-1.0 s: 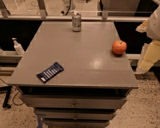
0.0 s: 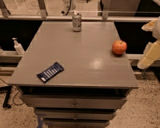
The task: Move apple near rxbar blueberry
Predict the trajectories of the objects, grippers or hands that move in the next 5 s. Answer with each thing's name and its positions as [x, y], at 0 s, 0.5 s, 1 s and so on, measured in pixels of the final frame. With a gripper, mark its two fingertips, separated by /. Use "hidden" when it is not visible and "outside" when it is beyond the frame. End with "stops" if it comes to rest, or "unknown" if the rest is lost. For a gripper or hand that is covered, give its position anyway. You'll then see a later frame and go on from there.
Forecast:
red apple: [119, 47] [119, 47] [119, 47] [119, 47] [119, 47] [118, 48] [117, 46] [117, 45] [116, 45] [99, 50] [83, 52]
robot gripper with yellow fingers: [139, 67]/[142, 28] [134, 60]/[144, 28] [129, 56]/[144, 32] [123, 55]/[136, 36] [117, 56]/[130, 40] [113, 53]/[122, 42] [112, 51]/[119, 41] [111, 50]/[119, 39] [110, 50]/[118, 39] [94, 55]/[99, 43] [78, 59]/[82, 46]

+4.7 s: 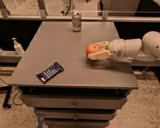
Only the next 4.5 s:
red apple: [94, 51] [77, 53] [68, 55] [62, 56] [57, 57] [55, 57] stops
robot gripper with yellow fingers: [88, 56]/[93, 45] [73, 60]/[76, 47] [64, 62]/[67, 48] [58, 63]/[61, 49] [53, 64]/[55, 50] [51, 64]/[53, 50] [54, 67]/[56, 47] [59, 69]/[62, 44] [76, 62]/[81, 35] [90, 55]/[98, 28]

